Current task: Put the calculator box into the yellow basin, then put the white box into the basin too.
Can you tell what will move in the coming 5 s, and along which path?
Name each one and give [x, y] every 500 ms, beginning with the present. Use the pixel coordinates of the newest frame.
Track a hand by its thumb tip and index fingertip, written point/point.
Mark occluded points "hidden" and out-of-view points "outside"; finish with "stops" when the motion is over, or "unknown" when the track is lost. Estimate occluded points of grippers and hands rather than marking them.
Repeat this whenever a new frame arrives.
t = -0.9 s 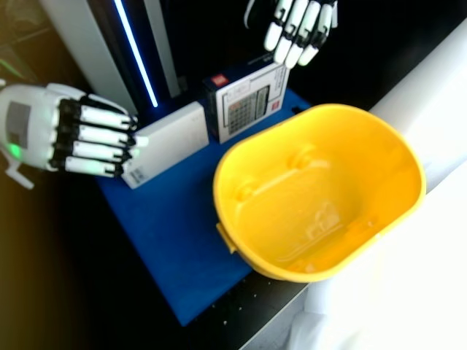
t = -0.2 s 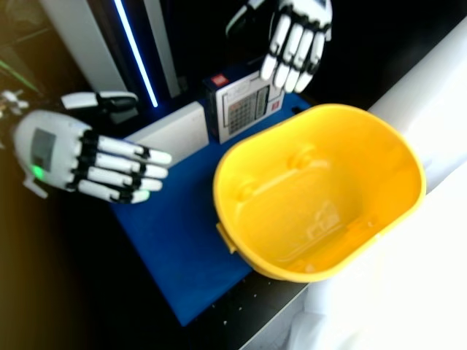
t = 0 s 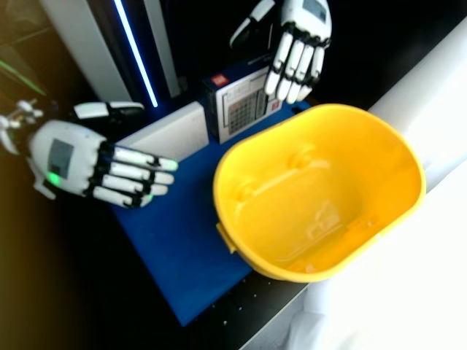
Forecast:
calculator box: [247, 98] [250, 95] [253, 79] [255, 41] [281, 7] [309, 85] [333, 151] [331, 179] [330, 188] stops
white box: [162, 145] [164, 145] [166, 141] [168, 112] [171, 98] [172, 96] [174, 96] [174, 96] [171, 87] [165, 77] [158, 67]
left robot hand: [144, 109]/[177, 166] [139, 128]/[171, 163] [136, 136]/[169, 157] [132, 115]/[165, 134] [134, 106]/[169, 120] [137, 105]/[172, 120] [139, 104]/[174, 119] [139, 104]/[174, 119] [134, 97]/[170, 109] [123, 81]/[160, 98] [110, 65]/[148, 88]
right robot hand: [232, 46]/[269, 93] [249, 52]/[265, 95] [269, 46]/[269, 83] [267, 7]/[276, 39] outside outside [346, 106]/[363, 151] [335, 131]/[395, 179] [344, 129]/[423, 173] [373, 122]/[441, 157] [406, 117]/[457, 141]

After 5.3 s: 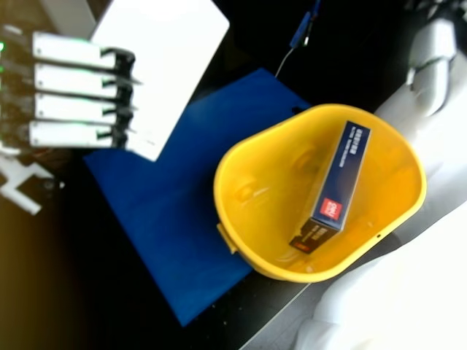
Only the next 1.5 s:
white box: [153, 61] [193, 75] [232, 90] [271, 104]
left robot hand: [102, 55]/[142, 82] [141, 78]/[188, 103] [180, 102]/[233, 123] [219, 125]/[279, 144]

